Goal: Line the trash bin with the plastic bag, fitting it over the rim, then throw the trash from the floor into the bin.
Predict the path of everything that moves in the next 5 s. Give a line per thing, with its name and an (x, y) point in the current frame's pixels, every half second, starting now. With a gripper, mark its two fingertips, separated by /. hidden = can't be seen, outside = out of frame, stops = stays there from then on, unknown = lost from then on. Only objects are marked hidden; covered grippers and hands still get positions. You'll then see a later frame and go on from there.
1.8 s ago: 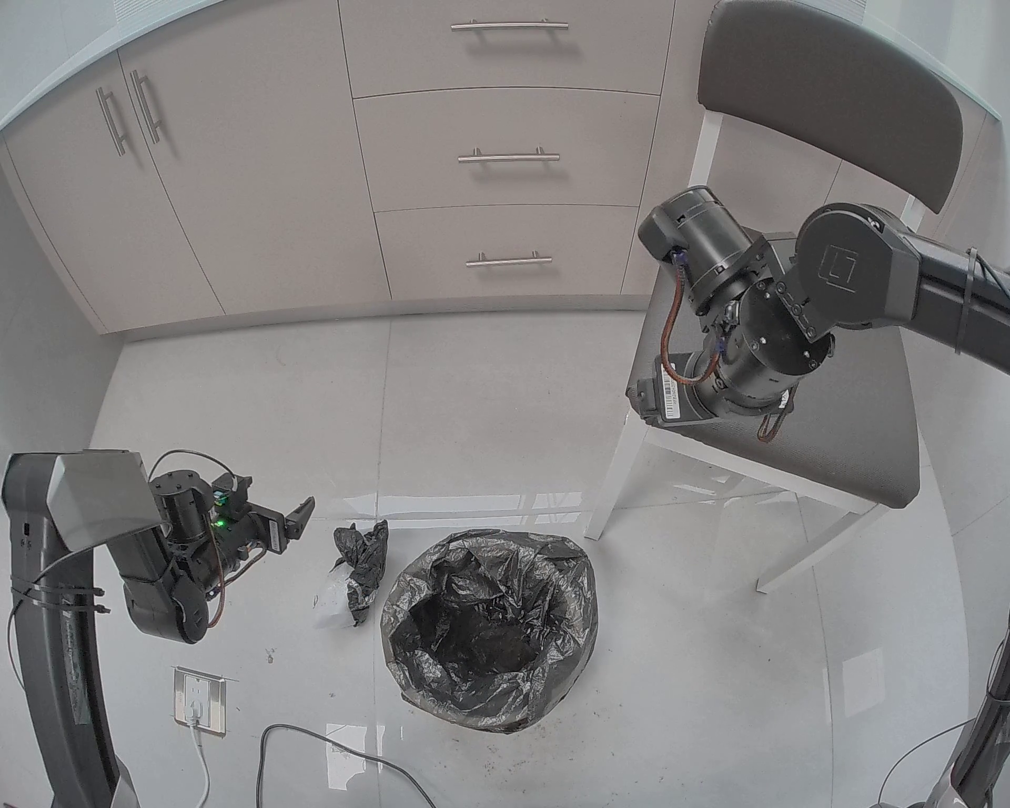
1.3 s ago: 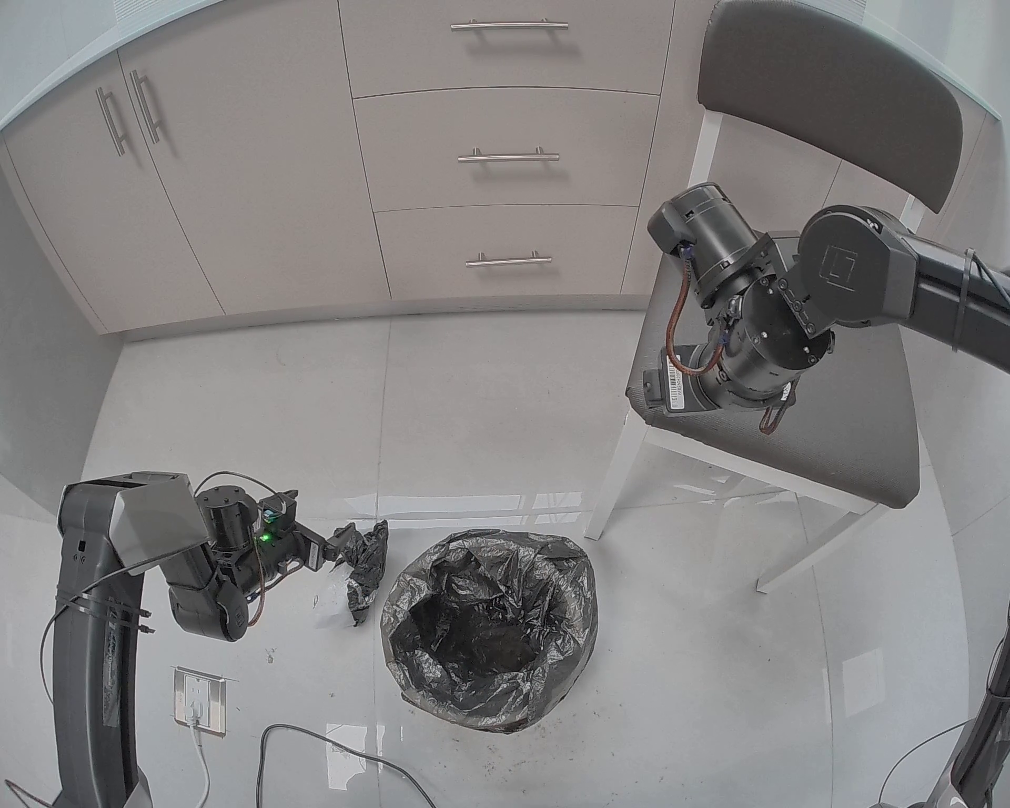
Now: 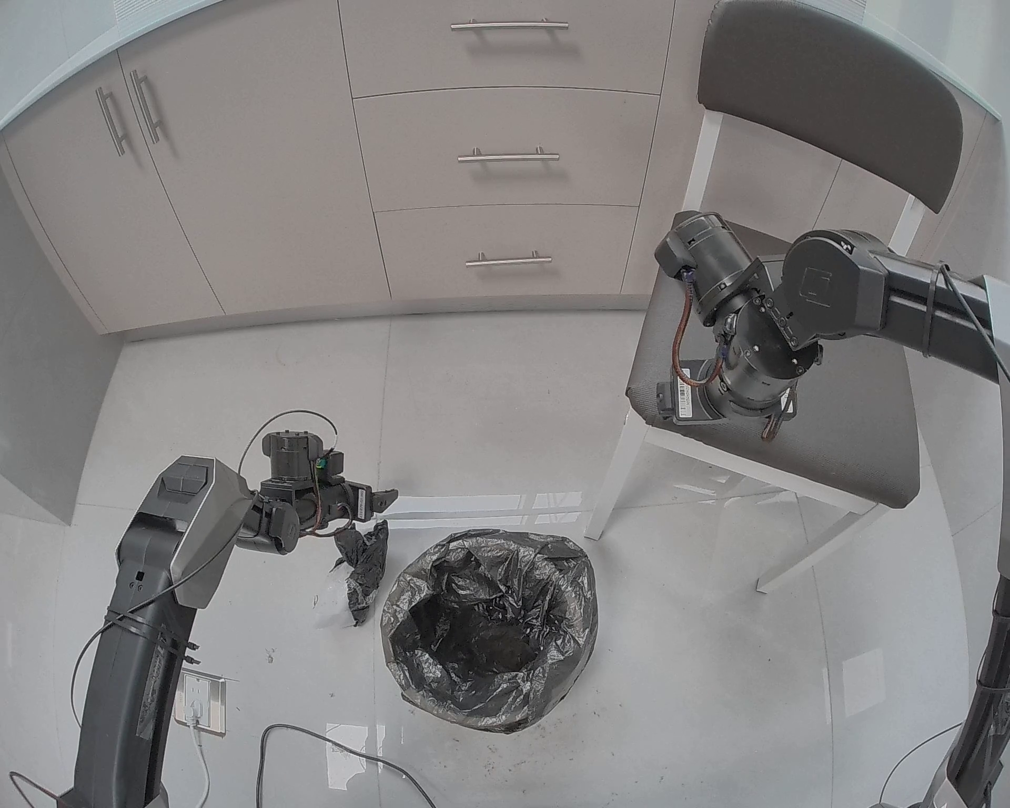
crumpled black and white plastic trash: (352, 574) (352, 574) (346, 596) (344, 614) (334, 585) (322, 545) (311, 493) (318, 398) (394, 302) (450, 298) (483, 401)
robot's left gripper: (346, 483)/(396, 495) (348, 551)/(397, 559) (346, 592)/(395, 599) (338, 614)/(384, 621) (356, 617)/(360, 618) (336, 581)/(340, 581) (317, 488)/(321, 488) (323, 391)/(328, 391) (417, 284)/(424, 282) (474, 276)/(482, 273) (503, 402)/(511, 401)
robot's right gripper: (671, 413)/(760, 410) (677, 415)/(765, 416) (682, 419)/(768, 421) (682, 419)/(768, 423) (682, 420)/(768, 424) (687, 416)/(773, 419) (711, 399)/(800, 401) (761, 363)/(854, 370) (748, 361)/(845, 367) (699, 399)/(794, 390) (720, 421)/(724, 420)

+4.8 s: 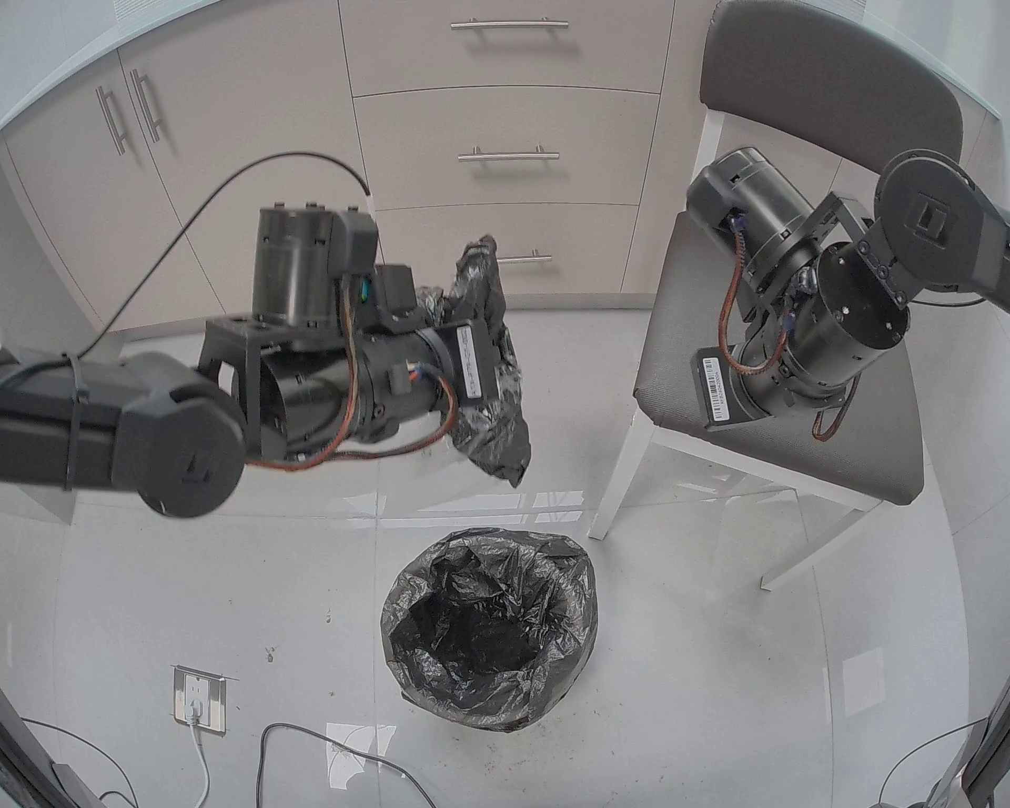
crumpled black and white plastic trash: (472, 371) (500, 447) (505, 529) (505, 566) (502, 589) (495, 595) (492, 614) (489, 632) (486, 647) stops
robot's left gripper: (490, 364)/(498, 363) (524, 420)/(532, 419) (527, 504)/(534, 504) (527, 543)/(533, 543) (523, 570)/(529, 570) (512, 573)/(518, 573) (492, 577)/(524, 578) (470, 567)/(543, 568) (436, 560)/(518, 561) (346, 490)/(438, 483) (14, 422)/(62, 383)
robot's right gripper: (728, 413)/(735, 412) (709, 428)/(713, 428) (702, 433)/(706, 433) (700, 437)/(704, 436) (699, 438)/(704, 437) (699, 439)/(703, 438) (698, 440)/(702, 439) (697, 442)/(701, 441) (665, 456)/(669, 455) (627, 489)/(632, 488) (570, 553)/(575, 552)

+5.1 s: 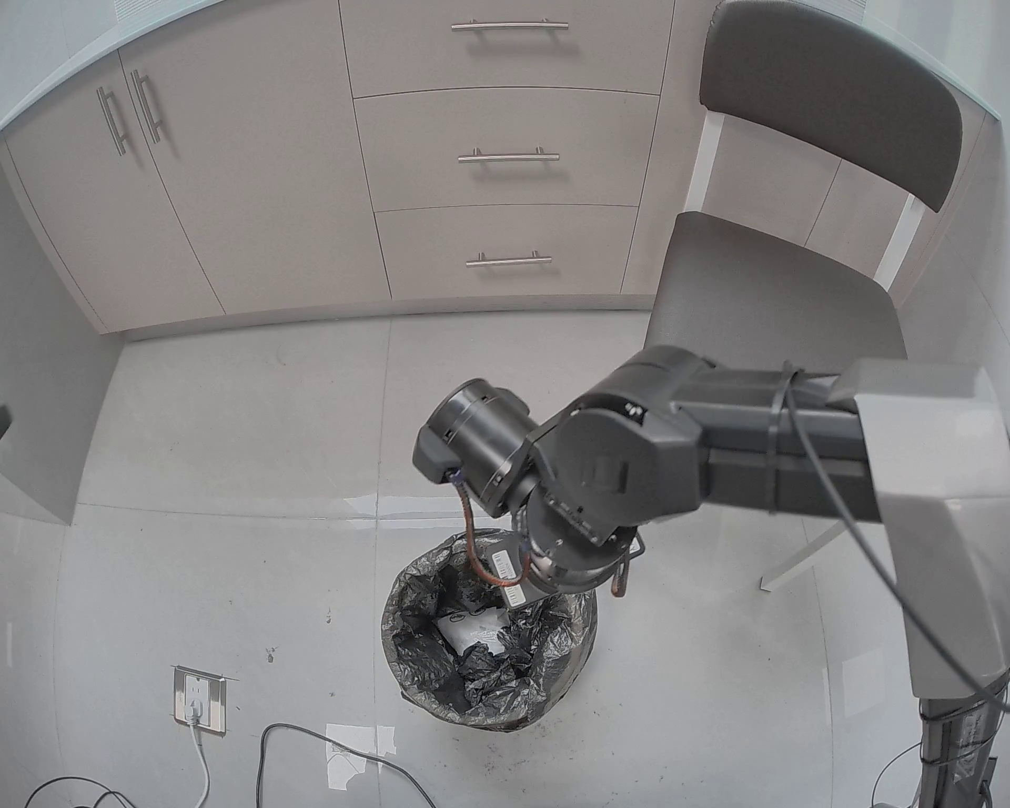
robot's left gripper: outside/(8, 418) outside outside outside outside outside outside outside outside outside/(10, 685) outside/(41, 667)
robot's right gripper: (555, 564)/(560, 562) (487, 613)/(490, 611) (491, 601)/(494, 600) (498, 620)/(500, 619) (512, 637)/(514, 635) (529, 650)/(531, 648) (522, 644)/(524, 642) (478, 590)/(480, 588) (548, 554)/(551, 551) (684, 430)/(688, 426) (857, 348)/(860, 344)

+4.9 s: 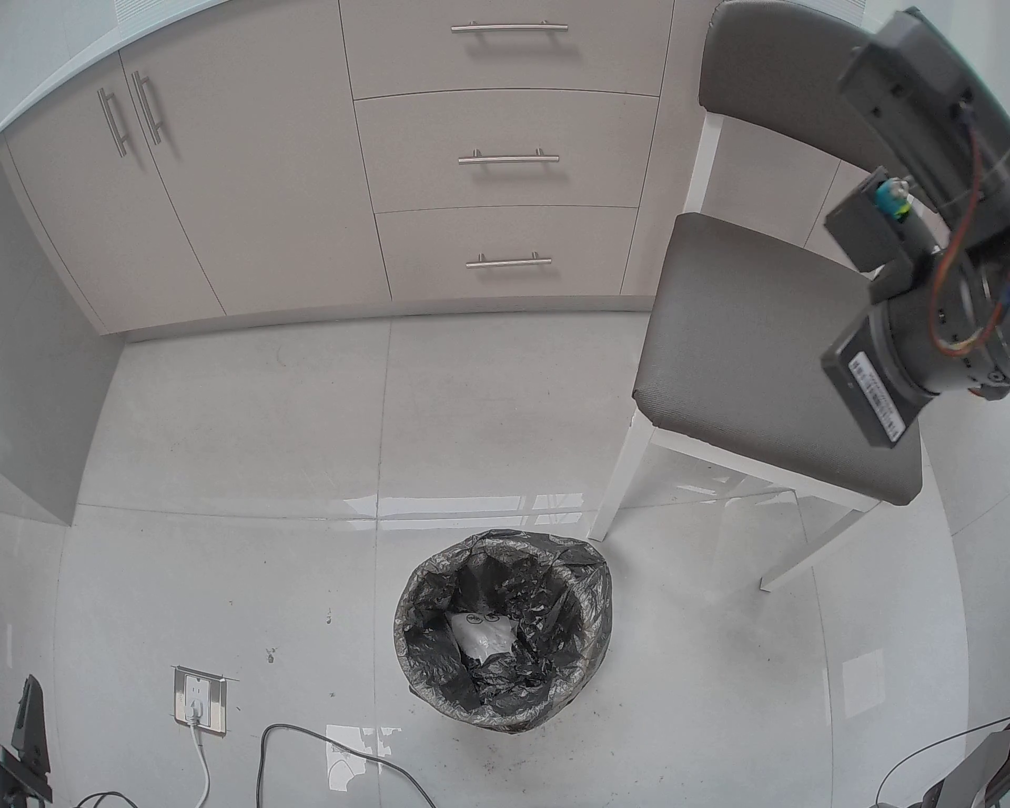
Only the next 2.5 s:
robot's left gripper: outside/(36, 681) (15, 666)/(79, 684) (39, 674)/(110, 708) stops
robot's right gripper: (830, 354)/(834, 350) (975, 349)/(977, 346) outside outside stops

